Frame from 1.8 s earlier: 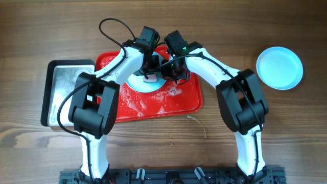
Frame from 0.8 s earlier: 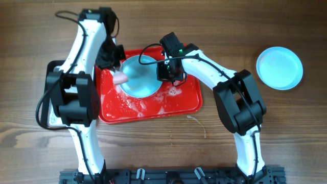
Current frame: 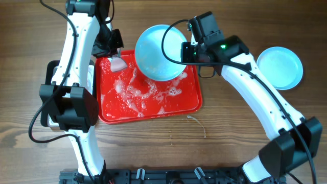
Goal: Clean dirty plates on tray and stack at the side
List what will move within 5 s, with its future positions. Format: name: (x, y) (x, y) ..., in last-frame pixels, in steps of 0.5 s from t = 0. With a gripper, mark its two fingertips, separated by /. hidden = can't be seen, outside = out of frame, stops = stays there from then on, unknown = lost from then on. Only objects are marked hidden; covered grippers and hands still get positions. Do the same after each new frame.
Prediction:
light blue plate: (161, 53) (170, 49) (171, 47) (177, 49) (183, 59) (221, 51) (254, 60) (279, 67) stops
pink sponge: (118, 64) (125, 62) (126, 61) (124, 59) (124, 59) (124, 59) (124, 59) (123, 61) (118, 69) (88, 80) (77, 94)
robot's left gripper: (115, 56)/(115, 56) (124, 54)/(124, 54) (124, 52)/(124, 52) (121, 51)/(121, 51) (121, 51)/(121, 51) (121, 51)/(121, 51) (121, 51)/(121, 51) (121, 51)/(121, 51) (119, 56)/(119, 56) (84, 71)/(84, 71) (60, 96)/(72, 89)
robot's right gripper: (187, 54)/(188, 54) (200, 46)/(200, 46) (196, 49)/(196, 49) (193, 50)/(193, 50) (202, 58)/(202, 58) (256, 53)/(256, 53) (301, 76)/(301, 77) (293, 81)/(298, 88) (280, 43)/(291, 54) (200, 53)/(216, 55) (201, 59)/(216, 62)

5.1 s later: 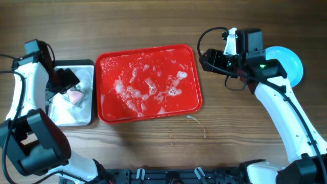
robot's left gripper: (53, 100)/(75, 86) (68, 69)/(93, 56) (78, 65)/(106, 56) (78, 65)/(106, 56) (78, 65)/(106, 56) (78, 65)/(106, 56) (78, 65)/(106, 56) (70, 80)/(99, 74) (83, 95)/(108, 93) (88, 98)/(113, 97) (88, 98)/(113, 97)
robot's right gripper: (201, 59)/(216, 62) (208, 61)/(229, 59) (233, 86)/(262, 83) (254, 84)/(283, 91) (241, 90)/(266, 93) (234, 93)/(258, 93) stops

